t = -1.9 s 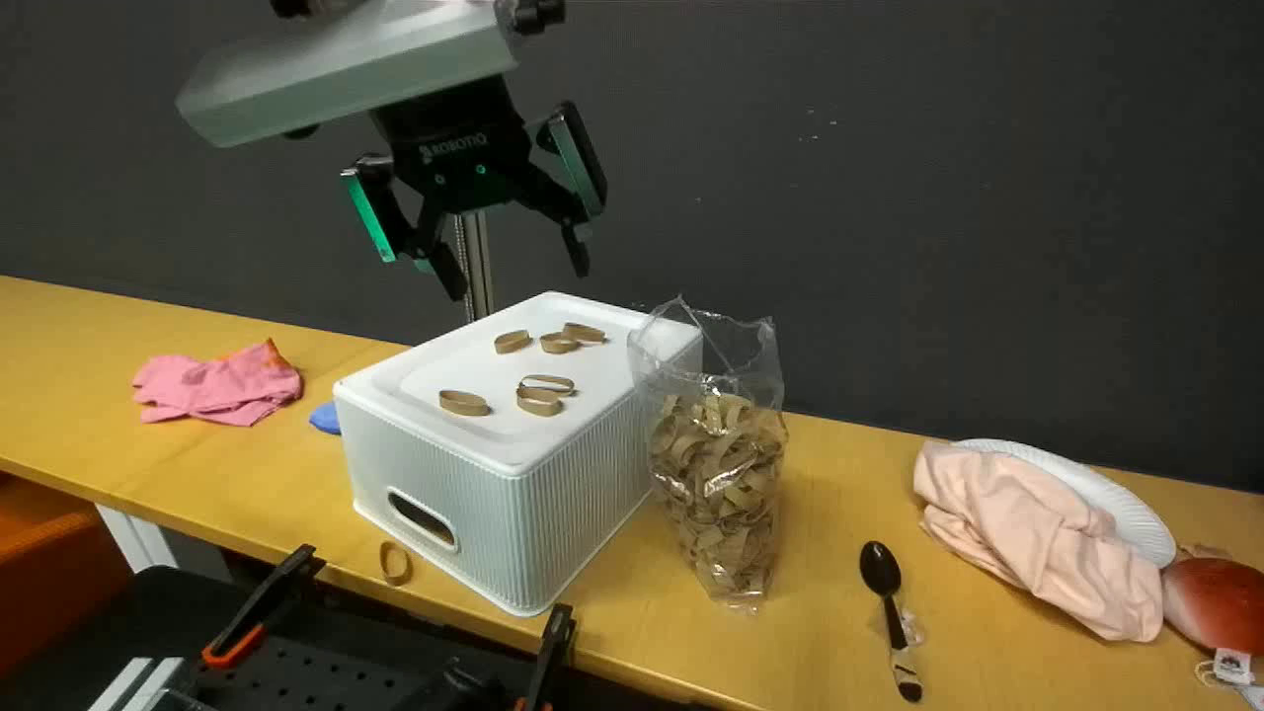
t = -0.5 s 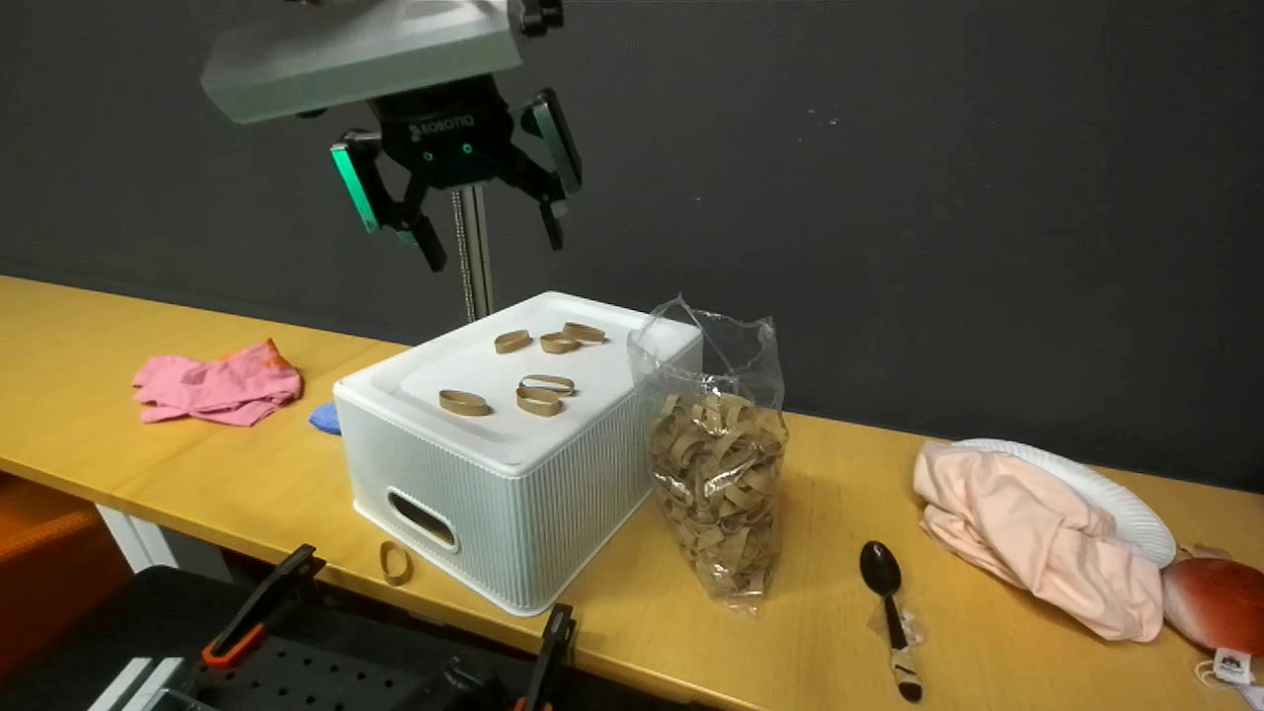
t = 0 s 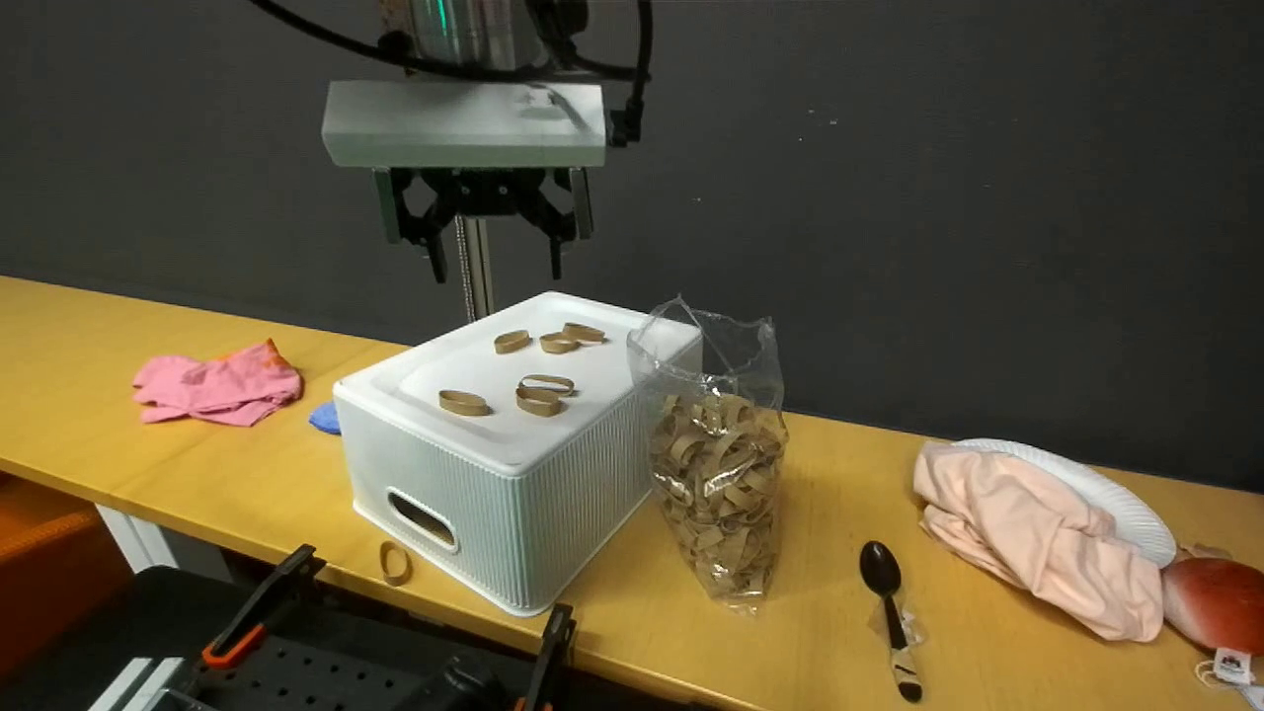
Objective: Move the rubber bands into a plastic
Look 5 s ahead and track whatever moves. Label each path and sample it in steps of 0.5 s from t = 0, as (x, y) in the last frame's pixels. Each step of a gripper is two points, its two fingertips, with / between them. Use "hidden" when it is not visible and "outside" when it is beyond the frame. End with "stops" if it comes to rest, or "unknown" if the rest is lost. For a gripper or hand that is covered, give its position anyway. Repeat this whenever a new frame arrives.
tan rubber band: (539, 401) (539, 401) (539, 401) (539, 401) (539, 401) (537, 401) (531, 396) (543, 375) (556, 353) (616, 316) (676, 306)
tan rubber band: (464, 403) (464, 403) (464, 403) (464, 403) (464, 403) (469, 401) (489, 395) stops
gripper: (553, 274)/(449, 279) (575, 315)/(478, 316) (584, 357)/(493, 363) (570, 369)/(481, 380) (565, 393)/(478, 406) (558, 398)/(483, 411) (535, 399)/(509, 404) (519, 400)/(517, 400) (542, 356)/(540, 356) (604, 311)/(602, 311) (676, 293)/(674, 294)

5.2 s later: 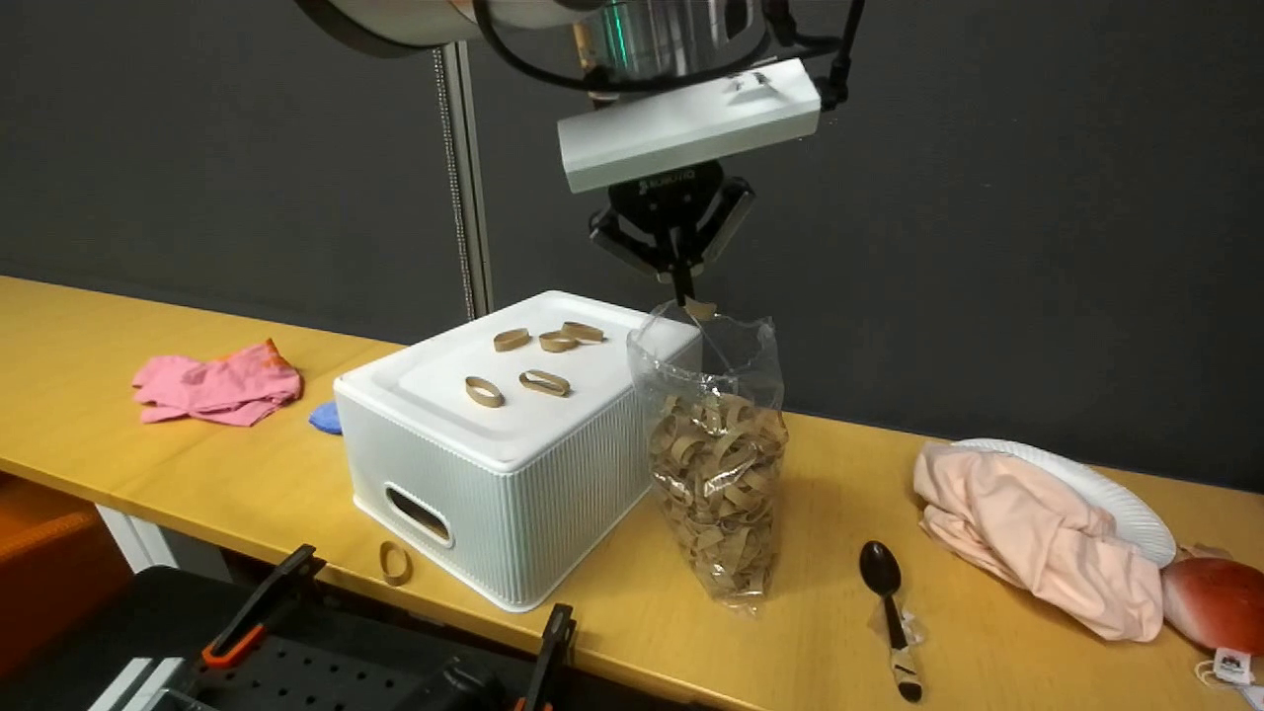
tan rubber band: (697, 308) (701, 405) stops
tan rubber band: (545, 383) (545, 383) (545, 383) (545, 383) (545, 383) (545, 383) (544, 383) (541, 383) (538, 383) (532, 383) (551, 358)
gripper: (688, 299)/(686, 300) (712, 302)/(678, 310) (665, 285)/(584, 303) (602, 293)/(512, 300) (606, 342)/(518, 344) (584, 365)/(499, 368) (577, 373)/(493, 379) (565, 380)/(483, 386) (554, 387)/(501, 393) (535, 386)/(529, 387) (542, 366)/(539, 367)

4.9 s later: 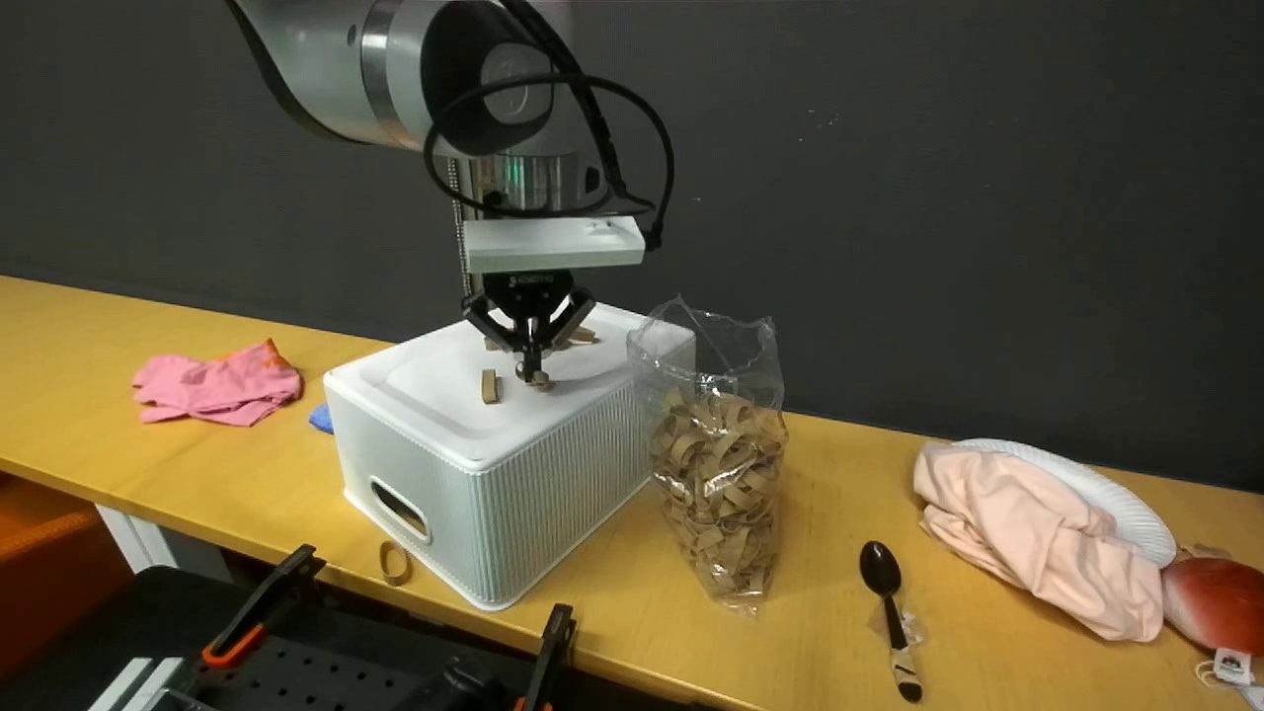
tan rubber band: (535, 375) (593, 311) (656, 312) (682, 333) (683, 405) stops
gripper: (535, 378)/(532, 378) (591, 314)/(588, 315) (675, 305)/(671, 306) (693, 327)/(671, 330) (705, 332)/(628, 343) (616, 296)/(526, 313) (563, 320)/(476, 332) (549, 358)/(463, 368) (535, 369)/(453, 380) (510, 382)/(474, 387) (492, 385)/(491, 385)

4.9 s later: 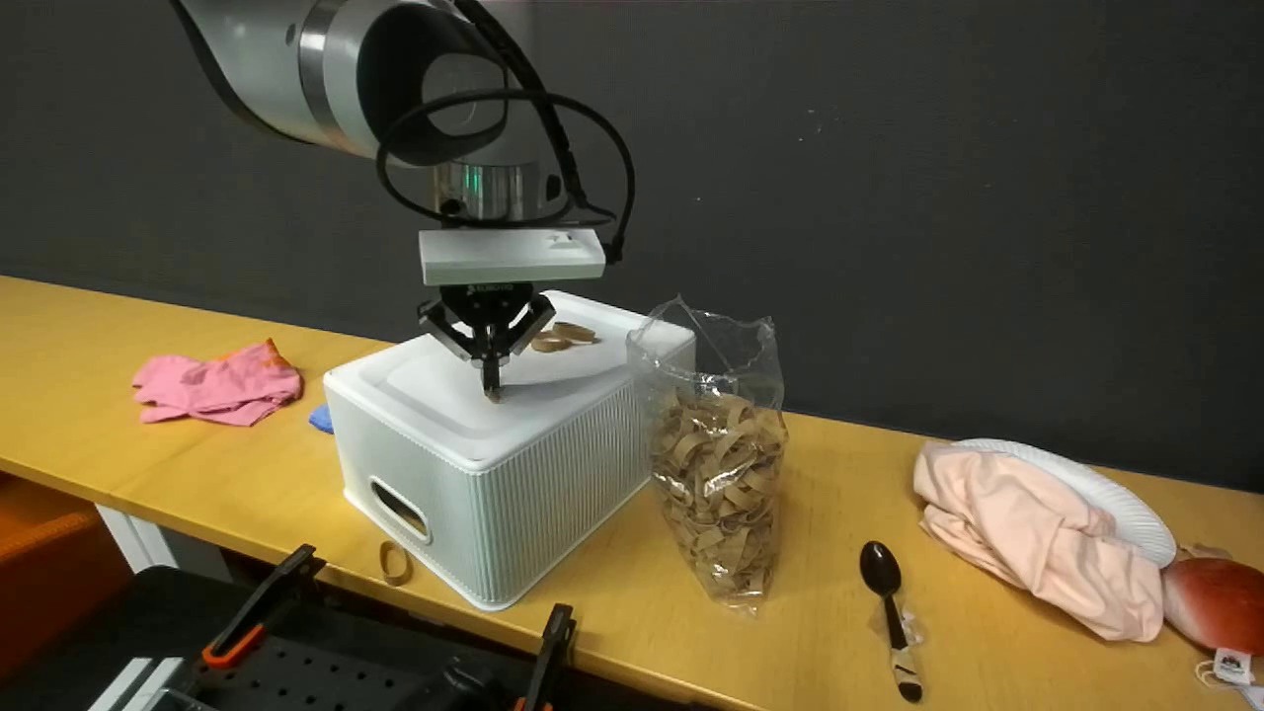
tan rubber band: (492, 385) (512, 368) (591, 335) (654, 321) (670, 359) (672, 399) stops
gripper: (492, 385)/(491, 386) (510, 368)/(510, 368) (588, 306)/(587, 306) (662, 322)/(661, 323) (679, 335)/(677, 335) (709, 328)/(651, 336) (705, 256)/(617, 269) (665, 288)/(589, 292) (641, 319)/(570, 329) (617, 329)/(552, 345) (594, 319)/(533, 338)

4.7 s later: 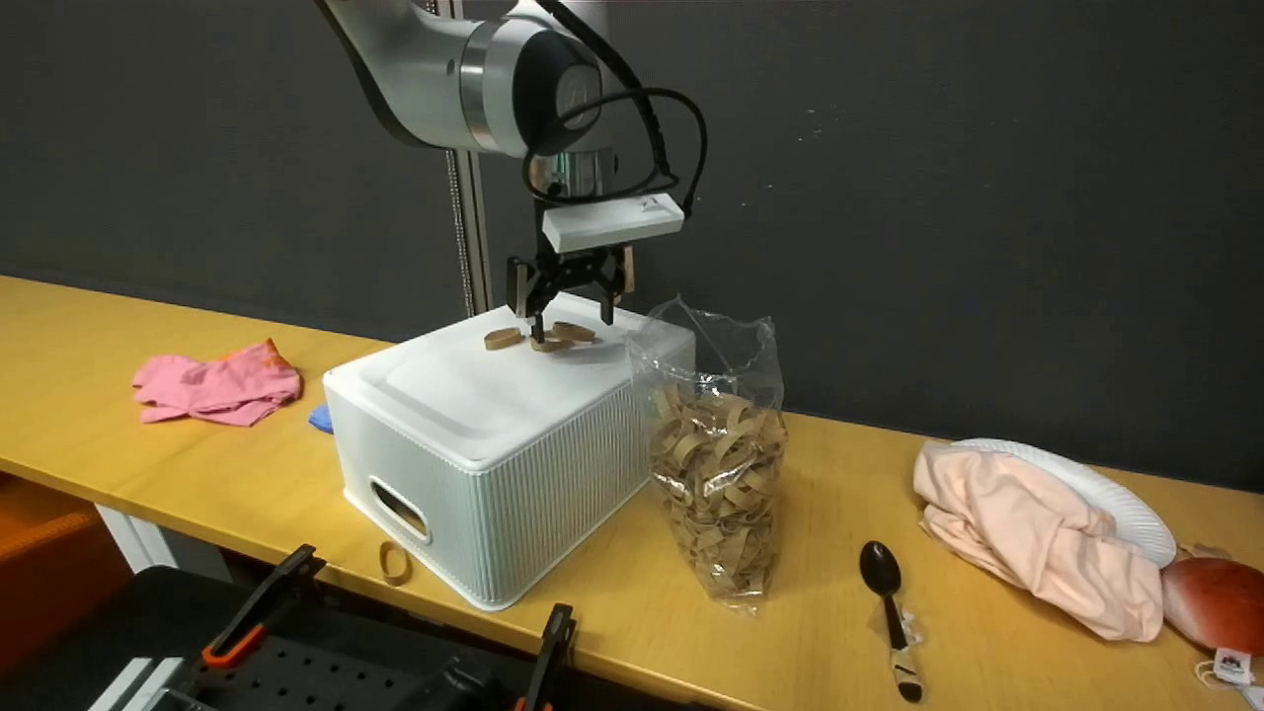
tan rubber band: (549, 342) (550, 342) (551, 342) (559, 341) (564, 331) (584, 305) (642, 301) (690, 316) (707, 321) (710, 354) (709, 397)
tan rubber band: (575, 332) (576, 334) (577, 335) (572, 337) (574, 327) (595, 301) (655, 296) (710, 315) (720, 322) (725, 354) (728, 396)
gripper: (606, 323)/(543, 341) (594, 321)/(532, 340) (586, 333)/(539, 348) (568, 342)/(555, 346) (565, 340)/(563, 341) (581, 297)/(579, 298) (645, 281)/(643, 282) (703, 322)/(700, 324) (715, 320)/(712, 321) (731, 308)/(677, 330) (687, 262)/(602, 292)

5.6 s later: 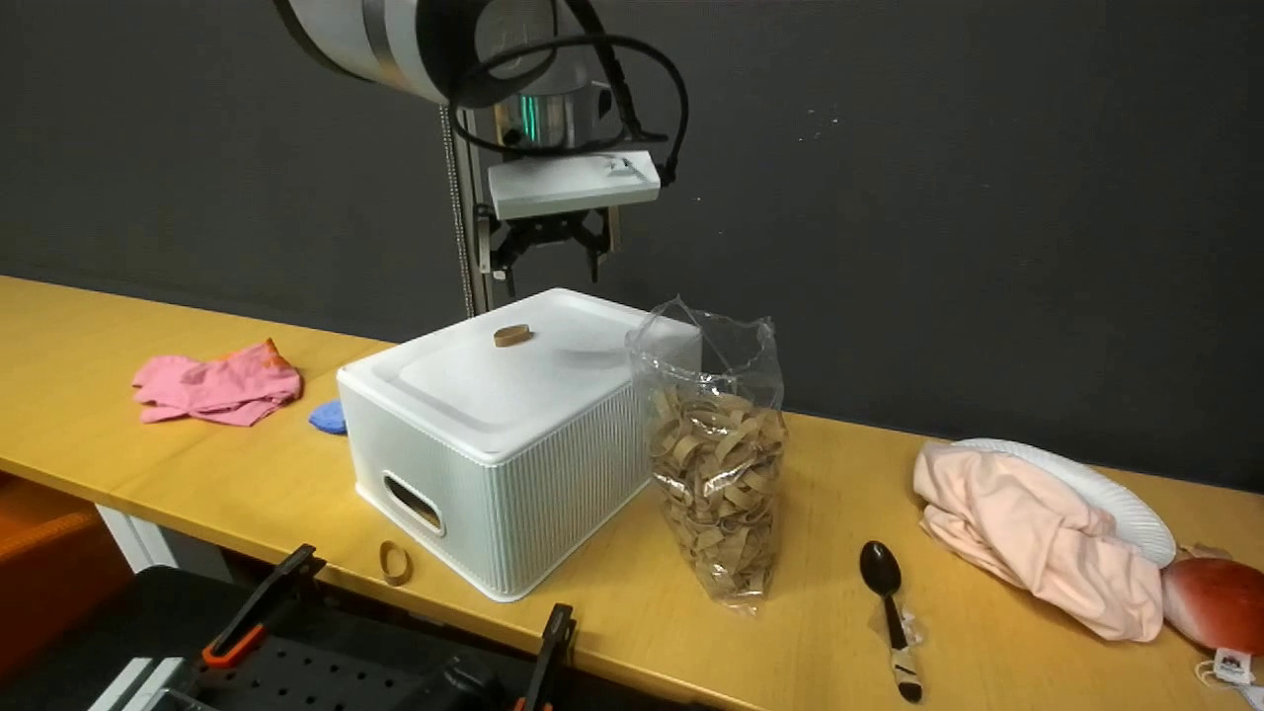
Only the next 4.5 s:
tan rubber band: (513, 336) (513, 336) (506, 336) (519, 328) (521, 328) (521, 328) (521, 328) (519, 332) (515, 330) (520, 309)
gripper: (589, 281)/(515, 295) (569, 318)/(503, 329) (557, 322)/(498, 332) (543, 326)/(520, 331) (541, 311)/(540, 311) (552, 318)/(534, 321) (561, 318)/(505, 327) (544, 332)/(494, 340) (523, 338)/(512, 340) (526, 320)/(525, 320)

